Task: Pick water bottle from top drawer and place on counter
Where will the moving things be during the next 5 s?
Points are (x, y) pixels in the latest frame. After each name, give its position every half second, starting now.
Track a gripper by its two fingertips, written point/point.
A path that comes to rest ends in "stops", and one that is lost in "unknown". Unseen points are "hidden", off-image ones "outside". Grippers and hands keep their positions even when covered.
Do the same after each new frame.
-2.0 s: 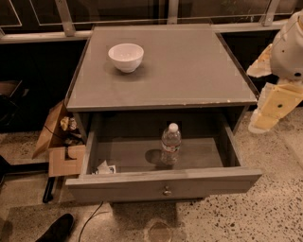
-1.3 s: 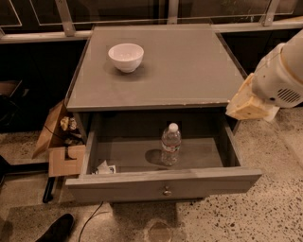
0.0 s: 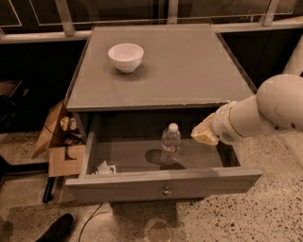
robot gripper with yellow fingers: (192, 136)/(194, 131) (189, 140)/(190, 136) (185, 148)/(191, 134) (181, 158)/(196, 128) (179, 167)/(204, 119) (173, 165)/(200, 120) (165, 162)/(192, 121) (155, 157)/(177, 123) (152, 153)/(169, 126) (153, 148)/(165, 130) (158, 142)/(166, 131)

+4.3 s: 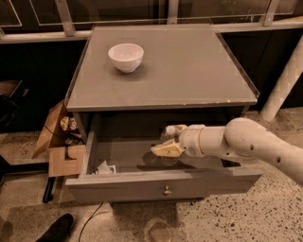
clear plastic water bottle: (169, 147) (172, 145) (176, 135) (179, 118) (179, 93) (180, 90) (181, 80) (176, 73) (171, 66) (168, 67) (168, 67)
robot gripper with yellow fingers: (152, 150)/(165, 129) (156, 144)/(166, 130) (160, 132)/(168, 120) (161, 112)/(170, 101) (160, 85)/(169, 74) (160, 83)/(170, 72) (160, 72)/(171, 62) (157, 65)/(167, 55) (153, 57)/(164, 48) (151, 58)/(162, 49) (150, 59)/(161, 49)

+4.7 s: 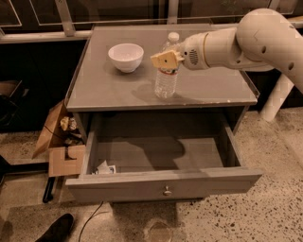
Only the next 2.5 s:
robot gripper with yellow fingers: (151, 59)/(161, 50) (150, 59)/(160, 49) (149, 59)/(160, 49) (148, 60)/(160, 48) (146, 63)/(161, 45) (143, 71)/(168, 43)

